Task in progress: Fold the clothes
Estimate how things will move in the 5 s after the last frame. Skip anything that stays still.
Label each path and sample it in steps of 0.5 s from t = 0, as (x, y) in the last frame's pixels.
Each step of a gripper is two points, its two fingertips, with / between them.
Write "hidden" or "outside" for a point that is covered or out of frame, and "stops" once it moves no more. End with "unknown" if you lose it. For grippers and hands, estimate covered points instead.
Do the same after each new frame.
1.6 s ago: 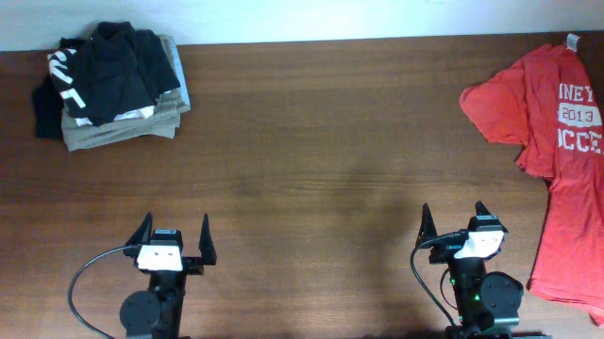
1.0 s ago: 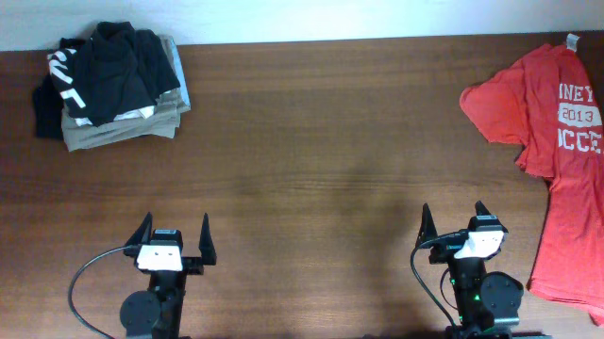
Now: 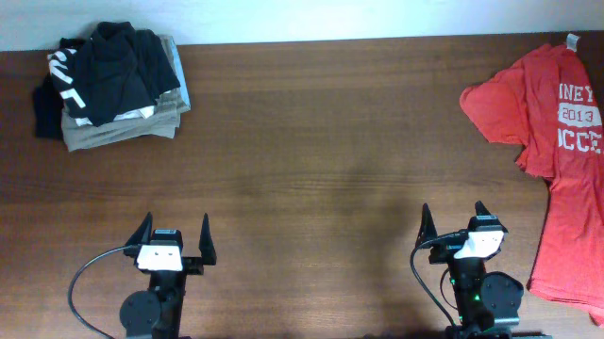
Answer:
red t-shirt: (563, 158) (563, 158) (563, 158) (506, 153) (411, 143) (294, 168) (270, 175) stops
robot's left gripper: (152, 215)/(204, 216) (152, 215)/(204, 216) (151, 215)/(203, 216) (151, 215)/(204, 216) (151, 215)/(204, 216) (151, 215)/(204, 216) (178, 204)/(229, 222) (183, 200)/(229, 205) (193, 270)/(240, 257) (215, 274)/(256, 270) (220, 266)/(256, 261)
robot's right gripper: (426, 205)/(476, 203) (404, 211)/(435, 192) (485, 84)/(527, 101) (476, 124)/(510, 134) (440, 83)/(440, 83) (269, 130)/(310, 122) (414, 118)/(456, 136) stops

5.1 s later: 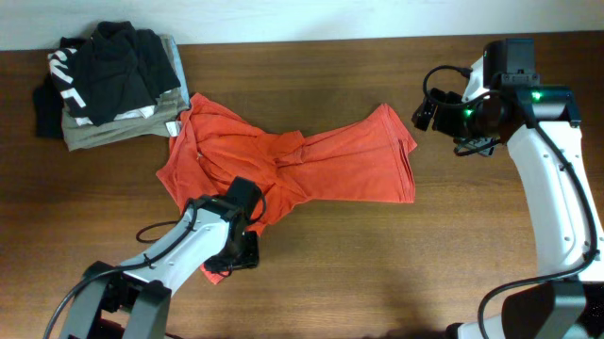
red t-shirt: (270, 175) (270, 175) (270, 175) (270, 175) (271, 176) (271, 177) (270, 177) (274, 174) (293, 162) stops
robot's left gripper: (225, 266)/(249, 263) (238, 238)/(242, 237) (223, 254)/(236, 252) (204, 266)/(226, 253) (217, 272)/(217, 272) (188, 286)/(188, 286) (188, 283)/(188, 283) (189, 282)/(189, 282) (190, 274)/(190, 274) stops
robot's right gripper: (415, 117)/(457, 136) (415, 118)/(457, 136) (415, 117)/(457, 136) (415, 117)/(457, 136) (415, 117)/(457, 136) (410, 118)/(450, 138) (275, 156)/(307, 158) (294, 132)/(295, 132) (423, 65)/(460, 91) (395, 181)/(432, 192) (400, 194)/(403, 195)

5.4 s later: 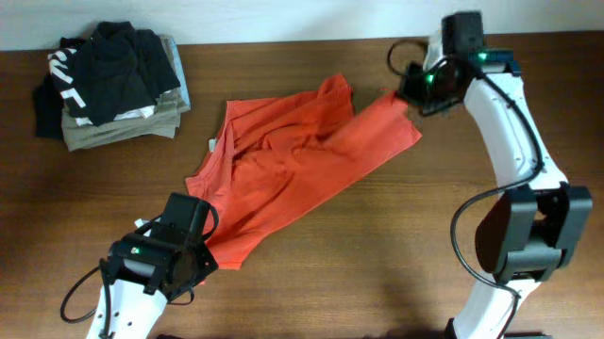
red t-shirt: (287, 162) (293, 155) (293, 155) (294, 155) (307, 161) (336, 180) (337, 147) (328, 76) (336, 122) (327, 155) (324, 165)
robot's left gripper: (191, 272)/(191, 272) (191, 271)/(191, 271) (191, 270)/(191, 270) (191, 269)/(191, 269) (191, 218)/(191, 218) (71, 194)/(71, 194) outside (210, 77)/(210, 77) (185, 174)/(185, 174) (196, 258)/(196, 258) (202, 288)/(202, 288)
robot's right gripper: (397, 92)/(398, 93) (418, 83)/(446, 102) (410, 127)/(434, 139) (405, 136)/(425, 142) (452, 123)/(453, 123) (585, 118)/(586, 119) outside (513, 90)/(513, 90) (495, 151)/(496, 151) (510, 219)/(511, 220) (516, 226)/(516, 226)

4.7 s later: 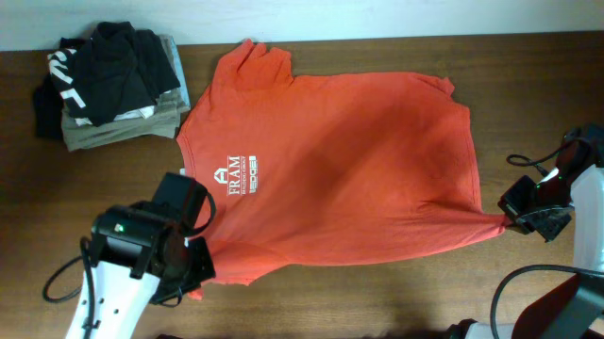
red t-shirt: (323, 166) (325, 165) (328, 152) (328, 149) (330, 150) (334, 154) (334, 154) (336, 164) (340, 179) stops
robot's left gripper: (193, 280)/(193, 280) (210, 251)/(210, 251) (197, 178)/(197, 178) (172, 167)/(215, 153) (226, 216)/(226, 216) (201, 241)/(201, 241) (213, 220)/(213, 220) (209, 248)/(209, 248) (196, 104)/(246, 94) (226, 85)/(261, 86) (237, 83)/(237, 83)
robot's right gripper: (505, 224)/(505, 225) (515, 215)/(515, 215) (492, 172)/(492, 172) (470, 150)/(505, 179) (459, 189)/(459, 190) (497, 229)/(497, 229) (463, 208)/(463, 208) (476, 243)/(476, 243) (487, 140)/(527, 169) (466, 157)/(503, 178) (449, 116)/(483, 128)

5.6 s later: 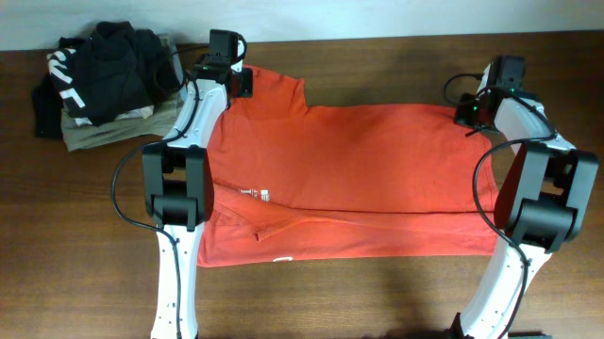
red t-shirt: (340, 179) (344, 189) (345, 208) (342, 214) (340, 216) (333, 214) (324, 213) (314, 213) (306, 213) (298, 214) (294, 214)
robot's left gripper: (237, 82)/(237, 82) (219, 121)/(219, 121) (206, 178)/(206, 178) (193, 217)/(204, 216) (226, 208)/(226, 208) (183, 219)/(183, 219) (140, 203)/(179, 180) stops
robot's right gripper: (467, 118)/(468, 118) (514, 124)/(514, 125) (510, 155)/(510, 155) (499, 200)/(511, 205) (455, 210)/(455, 210) (433, 209)/(441, 212) (474, 177)/(509, 201) (461, 201)/(462, 202) (355, 198)/(357, 198) (343, 183)/(389, 182) (313, 186)/(328, 187)

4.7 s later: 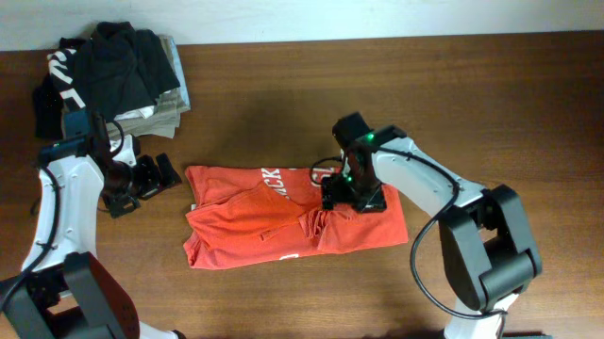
red t-shirt: (294, 214) (294, 214) (293, 214) (291, 215) (285, 211) (265, 196) (299, 206) (301, 206) (302, 205) (300, 204) (306, 211)
robot's left gripper: (141, 203)/(180, 180) (141, 202)/(180, 180) (141, 202)/(179, 179) (164, 215)/(199, 197) (218, 212)/(221, 210) (242, 167)/(242, 167) (320, 196)/(333, 198) (278, 153)/(305, 161) (303, 224)/(303, 224) (318, 189)/(340, 198) (345, 230)/(355, 235)
robot's right gripper: (325, 208)/(361, 210) (304, 163)/(335, 167) (307, 213)/(309, 213) (486, 106)/(522, 135) (502, 113)/(537, 144) stops

